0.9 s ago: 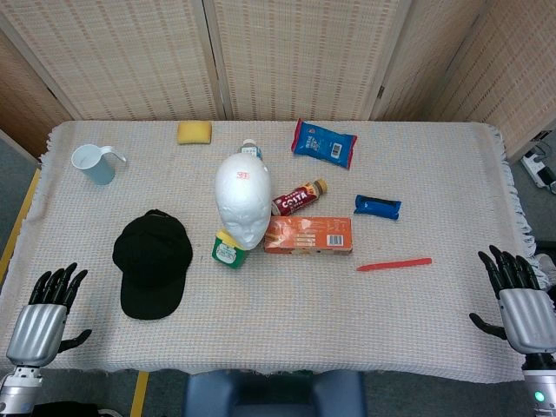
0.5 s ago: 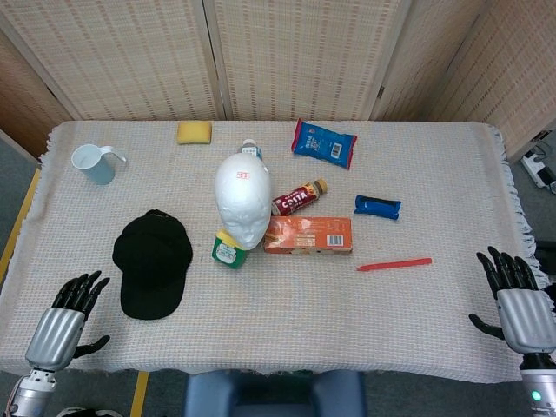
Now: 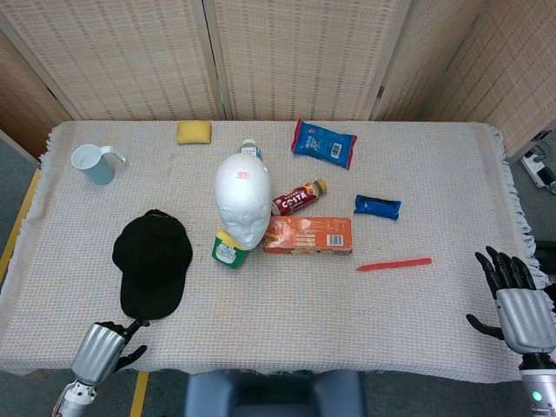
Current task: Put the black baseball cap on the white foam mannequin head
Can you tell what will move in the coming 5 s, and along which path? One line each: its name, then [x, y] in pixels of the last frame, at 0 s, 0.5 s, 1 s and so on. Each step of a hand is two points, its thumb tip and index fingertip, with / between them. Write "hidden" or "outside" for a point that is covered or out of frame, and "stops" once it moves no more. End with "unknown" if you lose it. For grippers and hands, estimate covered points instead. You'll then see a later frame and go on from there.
black baseball cap: [152, 263] [152, 263] [152, 263] [151, 258] [147, 246] [142, 227] [150, 192] [185, 152] [235, 173] [242, 192] [236, 205]
left robot hand: [146, 347]/[149, 323] [158, 339]/[162, 321] [151, 318]/[153, 304] [144, 307]/[147, 293] [133, 288]/[134, 276] [118, 262]/[116, 248] [108, 230]/[106, 220] [140, 192]/[137, 183] [197, 209]/[197, 199] [208, 229]/[209, 220] [202, 247]/[202, 231]
right robot hand: [467, 315]/[476, 253] [465, 318]/[470, 255] [465, 320]/[469, 256] [464, 322]/[467, 258] [462, 324]/[463, 261] [460, 327]/[461, 263] [461, 327]/[462, 263] [466, 323]/[468, 259] [476, 318]/[482, 253] stops

